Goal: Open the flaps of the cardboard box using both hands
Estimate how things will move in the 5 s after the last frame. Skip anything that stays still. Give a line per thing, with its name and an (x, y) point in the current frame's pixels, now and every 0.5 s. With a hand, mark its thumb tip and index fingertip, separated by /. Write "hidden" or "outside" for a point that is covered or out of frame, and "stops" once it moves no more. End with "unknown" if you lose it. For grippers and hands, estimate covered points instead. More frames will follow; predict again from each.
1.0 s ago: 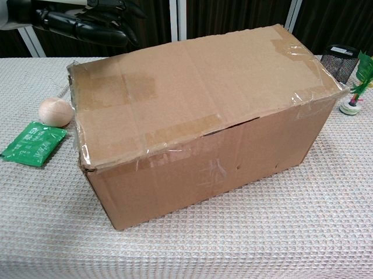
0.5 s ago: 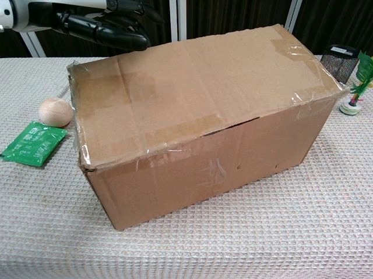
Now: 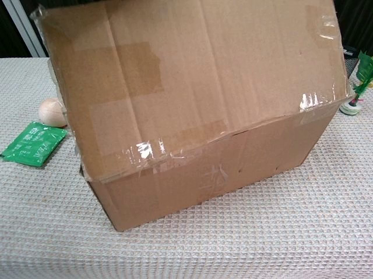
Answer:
brown cardboard box: (199, 116) (199, 116) (204, 132) (203, 135) (203, 135) (203, 135) (202, 134) (198, 135) (197, 135) (194, 136) (195, 139)
left robot hand: outside outside (232, 28)/(260, 3) outside (255, 29)/(248, 11) (239, 78)/(220, 64) (219, 84)/(205, 60) (186, 39)/(166, 18) outside outside outside

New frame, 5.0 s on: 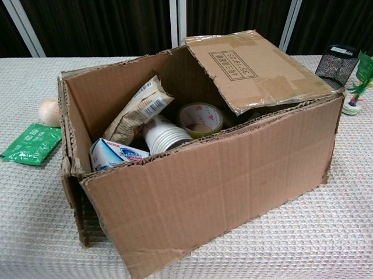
brown cardboard box: (195, 139) (195, 139) (195, 139) (195, 139) (199, 137) (203, 134) (203, 133) (205, 133) (205, 133) (204, 134) (203, 135)
right robot hand: outside outside (245, 40)/(183, 54) (237, 66)/(186, 79) (244, 66)/(209, 84) (259, 31)/(229, 54) (300, 0)/(256, 12) outside outside outside outside

